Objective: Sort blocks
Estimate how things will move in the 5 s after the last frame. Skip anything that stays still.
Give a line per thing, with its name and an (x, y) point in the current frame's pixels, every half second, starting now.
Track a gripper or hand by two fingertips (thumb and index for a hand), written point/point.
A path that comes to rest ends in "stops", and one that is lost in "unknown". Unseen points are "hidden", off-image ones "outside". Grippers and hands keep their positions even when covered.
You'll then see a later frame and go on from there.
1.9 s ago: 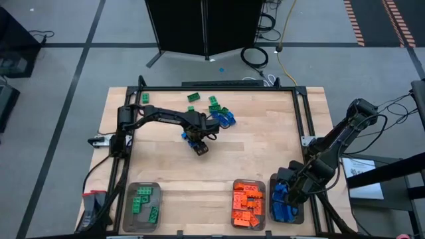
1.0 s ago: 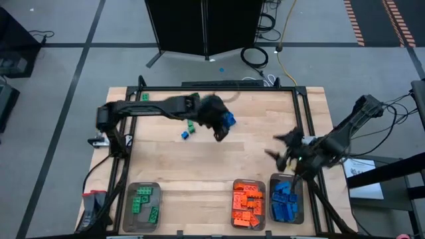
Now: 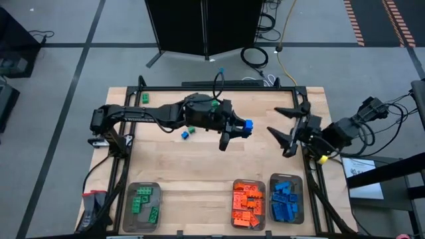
blue block: (248, 127) (249, 129) (249, 129) (248, 131) (257, 128) (269, 150) (278, 187) (278, 194) (280, 189) (281, 187) (282, 186)
robot's left gripper: (250, 127)/(250, 133) (251, 128)/(251, 134) (251, 129)/(251, 135) (251, 130)/(251, 136) (248, 124)/(250, 137) (238, 125)/(241, 140) (232, 123)/(237, 138) (232, 120)/(237, 135) (226, 111)/(231, 124) (224, 118)/(222, 132) (222, 114)/(222, 127)
robot's right gripper: (268, 126)/(274, 109) (250, 136)/(254, 118) (243, 134)/(246, 119) (243, 132)/(244, 126) (246, 128)/(247, 122) (265, 149)/(266, 144) (277, 198)/(277, 193) (276, 207)/(278, 193) (281, 201)/(283, 187) (280, 197)/(282, 183) (280, 193)/(283, 179)

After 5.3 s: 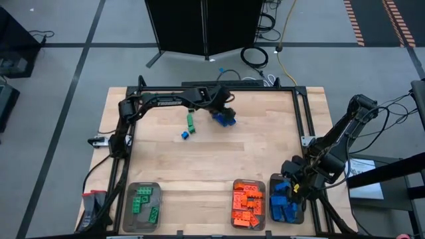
long blue block: (222, 120) (222, 120) hidden hidden (225, 157) (225, 157) hidden hidden hidden hidden (257, 132)
robot's left gripper: (223, 108)/(232, 115) (220, 116)/(230, 122) (223, 130)/(233, 137) (227, 140)/(236, 147) (243, 134)/(248, 139) (223, 141)/(228, 146) (221, 145)/(230, 152) (219, 158)/(229, 165) (223, 158)/(226, 160) (231, 150)/(234, 153) (253, 131)/(254, 135)
robot's right gripper: (279, 191)/(282, 177) (279, 190)/(283, 176) (279, 190)/(283, 176) (278, 188)/(282, 174) (274, 183)/(278, 169) (272, 173)/(277, 159) (269, 176)/(274, 163) (269, 177)/(274, 163) (269, 177)/(274, 163) (264, 166)/(270, 151) (270, 141)/(276, 127)

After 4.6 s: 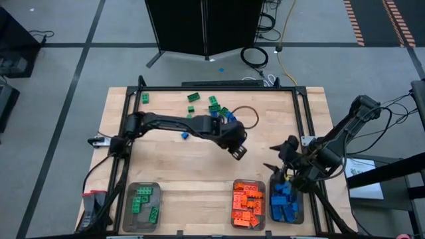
long blue block: hidden (257, 132) (262, 133) (268, 133) (271, 133) (274, 131) (280, 137) (281, 183) (279, 198) (278, 202) (278, 202)
robot's left gripper: (235, 146)/(237, 148) (257, 132)/(259, 136) (271, 133)/(271, 138) (272, 135)/(273, 140) (272, 135)/(273, 139) (271, 137)/(272, 142) (249, 132)/(253, 145) (244, 127)/(249, 139) (238, 118)/(243, 131) (225, 100)/(231, 109) (205, 103)/(213, 108)
robot's right gripper: (263, 163)/(270, 148) (273, 142)/(277, 125) (286, 146)/(284, 124) (272, 139)/(274, 119) (263, 137)/(263, 124) (263, 132)/(263, 128) (273, 132)/(273, 129) (275, 193)/(275, 191) (285, 202)/(287, 191) (285, 199)/(288, 187) (284, 194)/(287, 183)

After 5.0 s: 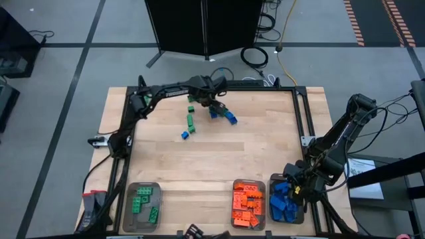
small blue block: (214, 114) (214, 114) (213, 114) (207, 117) (201, 125) (198, 130) stops
human hand: (185, 238)/(193, 232) (190, 237)/(198, 230) (195, 236)/(203, 229) (196, 238)/(201, 232) outside outside outside outside outside outside outside
robot's left gripper: (205, 103)/(213, 108) (211, 102)/(217, 109) (214, 102)/(218, 111) (207, 109)/(212, 118) (205, 120)/(209, 129) (210, 122)/(210, 124) (197, 138)/(198, 141) (155, 183)/(157, 185) (143, 210)/(147, 213) (136, 201)/(149, 212) (149, 200)/(160, 213)
robot's right gripper: (284, 194)/(287, 183) (284, 192)/(288, 181) (284, 192)/(288, 181) (283, 191)/(287, 181) (282, 189)/(286, 178) (282, 188)/(286, 178) (282, 188)/(286, 177) (279, 186)/(282, 175) (260, 186)/(261, 174) (222, 161)/(222, 151) (184, 196)/(179, 188)

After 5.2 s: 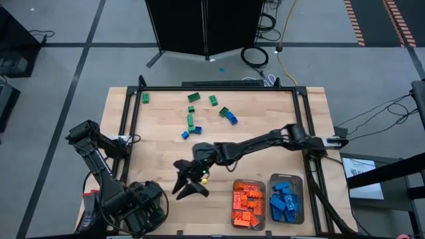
robot's left gripper: (150, 198)/(161, 212) (152, 194)/(163, 207) (151, 194)/(162, 207) (144, 198)/(155, 211) (144, 197)/(155, 211) (145, 197)/(155, 211) (143, 198)/(153, 212) (148, 197)/(158, 210) (145, 198)/(156, 211) (145, 170)/(159, 179) (150, 109)/(166, 110)
robot's right gripper: (176, 197)/(172, 192) (167, 188)/(166, 188) (156, 192)/(156, 192) (157, 193)/(157, 193) (154, 190)/(154, 190) (154, 194)/(154, 194) (156, 195)/(156, 195) (154, 197)/(154, 197) (158, 200)/(158, 200) (180, 151)/(180, 151) (236, 98)/(236, 98)

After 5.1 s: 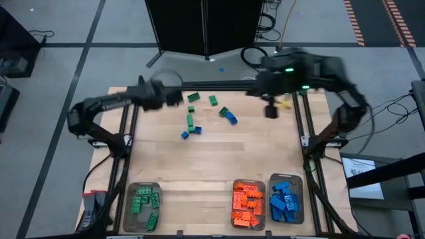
green block: (155, 200) (155, 200) (155, 200) (155, 200) (155, 200) (155, 200) (155, 200) (155, 200) (158, 203) (162, 207) (165, 210)
grey tray of green blocks: (142, 207) (142, 207) (142, 207) (142, 207) (142, 207) (142, 207) (142, 207) (142, 207) (145, 208) (149, 210) (152, 211)
human hand: outside (138, 238)/(149, 234) (129, 237)/(147, 232) outside outside (145, 236)/(155, 225) (132, 234)/(143, 221) (128, 235)/(140, 221) outside outside outside
robot's left gripper: (150, 100)/(166, 100) (145, 91)/(159, 87) (141, 98)/(155, 98) (146, 102)/(157, 100) (156, 92)/(157, 92) (148, 78)/(148, 78) (142, 89)/(142, 89) (135, 94)/(135, 94) (139, 97)/(139, 97) (142, 102)/(142, 102) (148, 100)/(148, 100)
robot's right gripper: (246, 93)/(246, 93) (284, 92)/(284, 92) (286, 92)/(286, 92) (277, 93)/(277, 93) (278, 93)/(278, 93) (284, 92)/(284, 92) (297, 90)/(297, 90) (294, 94)/(294, 94) (282, 102)/(282, 102) (283, 100)/(283, 100) (285, 99)/(285, 99)

